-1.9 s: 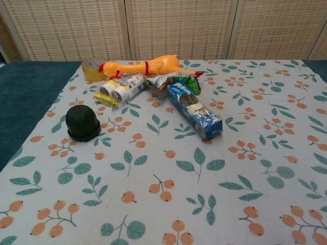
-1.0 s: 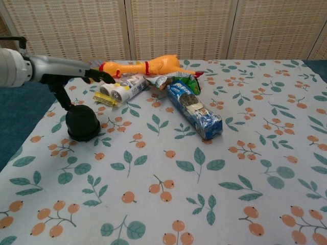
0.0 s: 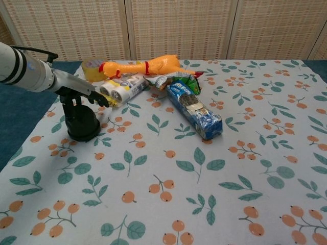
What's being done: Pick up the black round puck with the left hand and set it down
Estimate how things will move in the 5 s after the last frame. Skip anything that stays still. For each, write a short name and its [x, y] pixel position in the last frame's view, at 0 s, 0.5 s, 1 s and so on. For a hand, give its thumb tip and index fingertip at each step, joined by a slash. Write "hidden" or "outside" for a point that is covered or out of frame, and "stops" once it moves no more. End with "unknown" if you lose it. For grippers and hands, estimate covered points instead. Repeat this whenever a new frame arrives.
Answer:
black dice cup: [82, 121] [81, 121] [80, 121] [81, 124] [80, 126] [76, 122] [69, 114] [67, 114] [65, 111] [63, 124] [62, 135]
black round dice tray: [84, 130] [83, 129] [83, 130] [83, 131] [83, 133] [80, 131] [73, 124] [71, 124] [70, 120] [67, 134] [66, 144]
five-fingered robot hand: [73, 124]/[108, 106] [69, 130]/[99, 111] [68, 132]/[95, 116] [70, 135]/[95, 119] [71, 138]/[96, 121] [67, 133]/[92, 116] [60, 126]/[85, 109] [57, 124]/[83, 109] [54, 120]/[82, 105] [52, 135]/[80, 119] [52, 147]/[79, 130]

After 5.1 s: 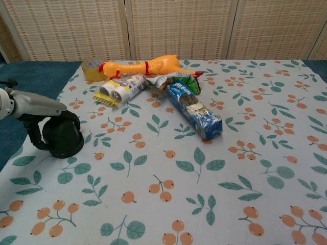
black dice cup: [62, 135] [65, 138] [67, 139] [68, 135] [63, 138] [67, 137] [68, 136] [69, 131] [65, 115] [20, 114] [27, 126]
black round dice tray: [66, 144] [68, 145] [72, 148] [73, 146] [68, 146] [70, 144] [71, 143] [72, 142] [74, 140] stops
five-fingered robot hand: [52, 148]/[79, 130] [55, 152]/[89, 123] [57, 153]/[90, 125] [58, 147]/[93, 117] [53, 152]/[87, 122] [54, 149]/[88, 120] [54, 145]/[88, 117] [55, 138]/[80, 118] [50, 122]/[74, 101] [5, 119]/[30, 100] [6, 128]/[34, 95]

